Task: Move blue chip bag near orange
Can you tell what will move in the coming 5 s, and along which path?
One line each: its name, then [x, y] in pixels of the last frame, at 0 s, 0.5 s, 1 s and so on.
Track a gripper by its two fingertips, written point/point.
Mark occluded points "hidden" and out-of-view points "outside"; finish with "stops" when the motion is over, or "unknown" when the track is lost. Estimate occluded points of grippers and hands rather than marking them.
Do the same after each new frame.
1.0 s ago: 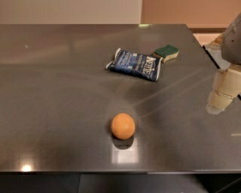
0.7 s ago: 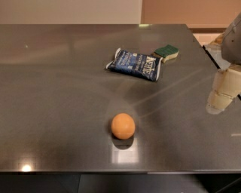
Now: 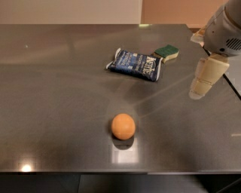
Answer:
robot gripper: [195, 96]/[193, 39] [176, 84]/[175, 34] [162, 78]/[162, 33] [151, 74]/[150, 34] [143, 74]/[142, 38] [141, 76]/[140, 42] [140, 77]/[140, 47] [140, 75]/[141, 54] [140, 70]/[141, 60] [144, 65]/[144, 59] [148, 69]/[147, 63]

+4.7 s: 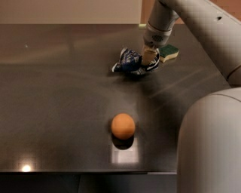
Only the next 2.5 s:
blue chip bag: [137, 62] [138, 68] [136, 78] [131, 88] [128, 92] [127, 93]
robot gripper: [146, 65]/[145, 59] [149, 71]/[148, 65] [147, 80]/[146, 73] [143, 90]/[142, 83] [140, 94]/[139, 87] [139, 95]/[137, 87]

